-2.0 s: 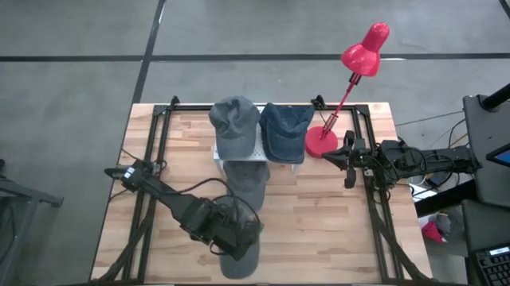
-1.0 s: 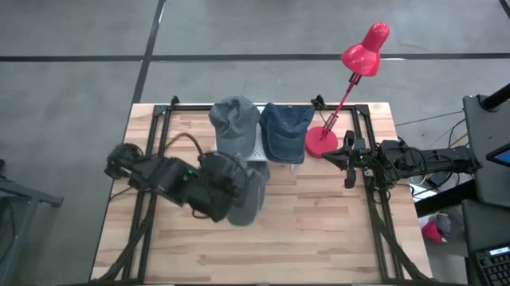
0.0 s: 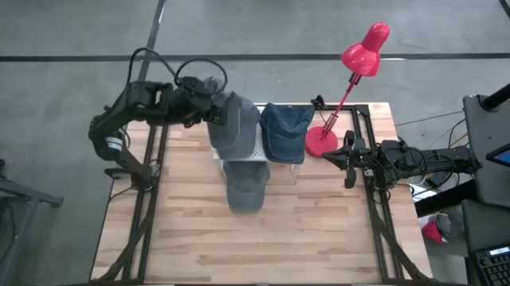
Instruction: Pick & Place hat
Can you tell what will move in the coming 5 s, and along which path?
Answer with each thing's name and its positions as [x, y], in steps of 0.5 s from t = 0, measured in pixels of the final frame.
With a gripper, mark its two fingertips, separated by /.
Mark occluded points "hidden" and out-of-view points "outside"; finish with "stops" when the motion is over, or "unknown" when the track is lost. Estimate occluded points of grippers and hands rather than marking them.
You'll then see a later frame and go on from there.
gray baseball cap: [224, 114] [228, 112] [231, 111] [232, 112] [233, 112] [235, 116] [234, 116] [232, 116] [232, 118] stops
robot's left gripper: [216, 107]/[217, 107] [226, 103]/[226, 103] [226, 99]/[226, 99] [210, 88]/[210, 88] [226, 98]/[226, 98] [235, 106]/[235, 106] [235, 106]/[236, 106] [228, 103]/[228, 103] [228, 114]/[229, 114] [228, 112]/[228, 112] [236, 112]/[236, 112]

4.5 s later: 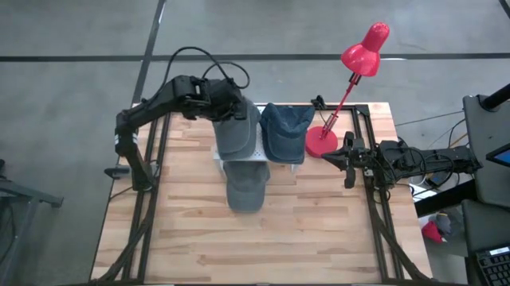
gray baseball cap: [246, 181] [246, 181] [246, 181] [246, 181] [246, 181] [246, 181] [246, 181] [246, 181] [246, 181] [246, 181] [251, 192]
robot's left gripper: [228, 112]/[228, 112] [236, 112]/[236, 112] [235, 112]/[238, 112] [238, 110]/[245, 111] [238, 105]/[244, 105] [243, 145]/[248, 146] [253, 184]/[259, 185] [255, 195]/[262, 196] [251, 192]/[257, 193] [246, 187]/[252, 188] [246, 194]/[252, 195]

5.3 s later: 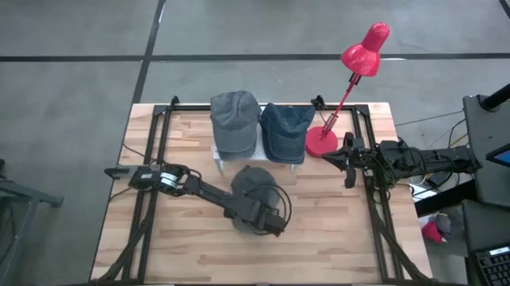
gray baseball cap: [254, 199] [260, 204] [262, 207] [262, 210] [264, 209] [269, 211] [275, 221] [273, 206] [269, 184] [261, 158] [252, 130]
robot's left gripper: [252, 210]/[258, 211] [259, 207]/[265, 208] [258, 212]/[264, 213] [260, 220]/[261, 220] [266, 215]/[266, 215] [272, 213]/[272, 213] [274, 218]/[274, 218] [270, 207]/[270, 207] [256, 181]/[256, 181] [231, 142]/[231, 142] [234, 107]/[234, 107]

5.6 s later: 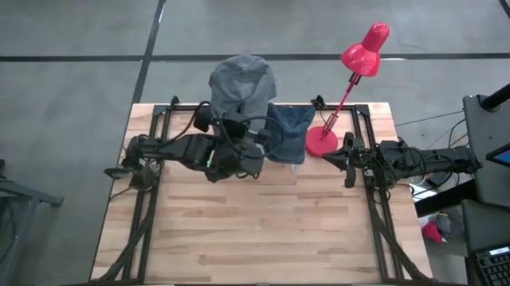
gray baseball cap: [242, 97] [238, 100] [236, 106] [236, 111] [237, 115] stops
robot's left gripper: [239, 99]/[239, 99] [235, 99]/[235, 99] [235, 102]/[235, 102] [236, 110]/[236, 110] [238, 115]/[239, 115] [239, 119]/[241, 119] [234, 116]/[237, 117] [222, 119]/[225, 120] [204, 122]/[207, 124] [196, 133]/[198, 135] [195, 144]/[195, 144]

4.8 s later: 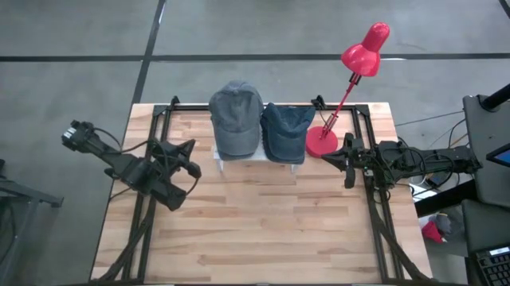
robot's left gripper: [195, 141]/[195, 141] [195, 146]/[195, 146] [194, 149]/[194, 149] [201, 158]/[201, 158] [202, 155]/[202, 155] [205, 159]/[205, 159] [204, 159]/[204, 159] [197, 155]/[197, 155] [199, 159]/[199, 159] stops

